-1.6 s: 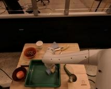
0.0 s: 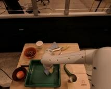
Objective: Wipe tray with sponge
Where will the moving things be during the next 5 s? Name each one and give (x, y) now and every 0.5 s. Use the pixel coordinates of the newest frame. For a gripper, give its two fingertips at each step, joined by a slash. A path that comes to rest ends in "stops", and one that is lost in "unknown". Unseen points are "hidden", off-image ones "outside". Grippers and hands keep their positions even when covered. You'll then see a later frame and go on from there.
blue sponge: (48, 72) (48, 72) (49, 71) (45, 72) (44, 73) (47, 75) (49, 75) (45, 72) (40, 75) (43, 75) (49, 74)
robot's right gripper: (47, 70)/(46, 70) (47, 70)/(47, 69) (48, 70)/(47, 69) (45, 70)/(44, 69) (40, 74)/(39, 73) (44, 78)/(43, 78) (49, 73)/(48, 73) (43, 71)/(42, 70) (38, 74)/(37, 74) (44, 76)/(43, 75) (48, 72)/(47, 72)

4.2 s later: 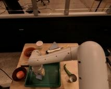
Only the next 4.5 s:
blue sponge: (40, 76) (46, 75) (47, 73) (42, 74) (43, 80) (47, 78) (45, 74) (43, 73) (42, 74) (42, 74)
robot's right gripper: (39, 75)/(38, 75) (47, 75)/(46, 75) (46, 71)/(45, 70) (40, 72)/(39, 72) (43, 80)/(42, 80) (47, 76)/(46, 76) (44, 70)/(44, 70) (41, 74)/(40, 74) stops

